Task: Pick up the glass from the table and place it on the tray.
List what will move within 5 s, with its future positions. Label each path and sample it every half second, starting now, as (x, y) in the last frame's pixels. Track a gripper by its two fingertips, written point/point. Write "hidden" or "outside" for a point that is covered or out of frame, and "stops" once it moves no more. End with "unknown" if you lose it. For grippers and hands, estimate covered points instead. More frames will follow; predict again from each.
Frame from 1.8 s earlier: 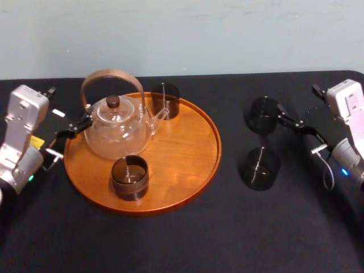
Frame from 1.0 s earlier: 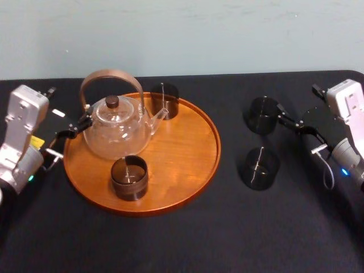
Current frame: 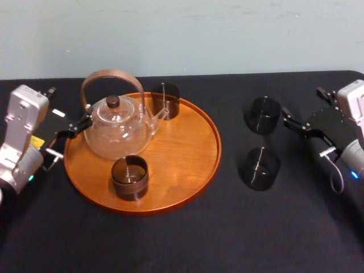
robot's right gripper: (286, 111)/(318, 94) (285, 124)/(317, 106) (275, 145)/(306, 126) (265, 164)/(294, 143) (259, 176)/(287, 154) (255, 182)/(282, 161) (254, 185)/(281, 165) (254, 184)/(281, 164) (246, 178)/(273, 158) (241, 175)/(267, 156) (242, 174)/(266, 157)

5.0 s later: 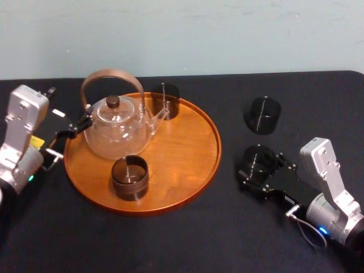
dark tinted glass: (259, 165) (257, 159) (233, 142) (214, 145) (196, 148) (180, 152) (175, 159) (172, 163) (168, 166) stops
robot's right gripper: (242, 174)/(266, 157) (240, 168)/(263, 150) (215, 152)/(238, 131) (195, 150)/(218, 128) (177, 154)/(199, 131) (165, 164)/(186, 140) (162, 171)/(182, 147) (158, 176)/(178, 152) (155, 178)/(174, 154) stops

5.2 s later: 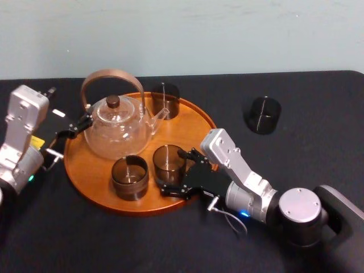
robot's right gripper: (158, 182)/(179, 156) (168, 184)/(190, 158) (188, 183)/(211, 157) (231, 163)/(257, 142) (251, 153)/(279, 135) (264, 143)/(292, 127) (264, 127)/(293, 113) (257, 123)/(285, 110) (255, 121)/(282, 107) (251, 116)/(277, 102) (250, 115)/(277, 101)

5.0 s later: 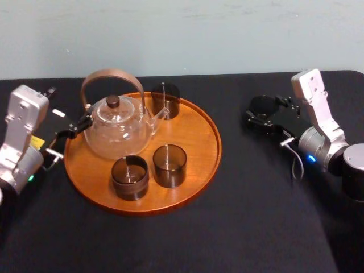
dark tinted glass: (263, 114) (263, 114) (263, 114) (255, 109) (239, 106) (218, 105) (204, 109) (195, 113) (188, 117) (184, 122) (185, 123)
robot's right gripper: (250, 115)/(277, 101) (250, 115)/(276, 102) (251, 114)/(276, 102) (246, 111)/(270, 98) (229, 105)/(253, 90) (206, 108)/(229, 90) (192, 114)/(215, 95) (184, 116)/(206, 97) (176, 120)/(197, 101) (173, 125)/(194, 106) (173, 128)/(194, 109)

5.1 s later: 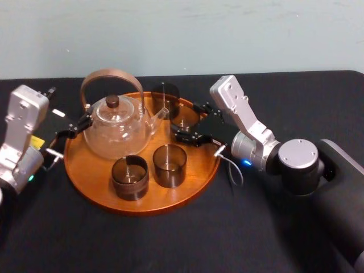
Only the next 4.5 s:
robot's right gripper: (174, 128)/(195, 109) (174, 128)/(195, 109) (173, 129)/(196, 108) (177, 134)/(200, 113) (183, 142)/(205, 121) (189, 145)/(211, 124) (216, 133)/(241, 113) (252, 113)/(282, 97) stops

